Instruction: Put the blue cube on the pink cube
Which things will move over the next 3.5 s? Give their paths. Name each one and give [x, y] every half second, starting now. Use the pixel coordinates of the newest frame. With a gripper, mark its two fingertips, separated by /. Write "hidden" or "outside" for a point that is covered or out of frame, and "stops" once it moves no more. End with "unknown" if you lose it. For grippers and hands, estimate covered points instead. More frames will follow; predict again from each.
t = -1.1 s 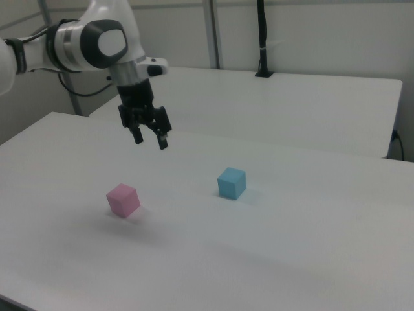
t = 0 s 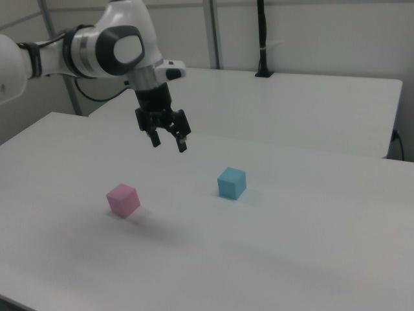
blue cube: [232, 183] [232, 183] [231, 170] [218, 164] [175, 171] [131, 178] [120, 181] [120, 181]
gripper: [184, 151]/[160, 146] [230, 167]/[207, 161] [246, 193]/[223, 186] [222, 158]/[208, 153] [143, 168]/[128, 164] [131, 187]/[116, 183] [131, 193]/[109, 185] [125, 171]/[104, 162]

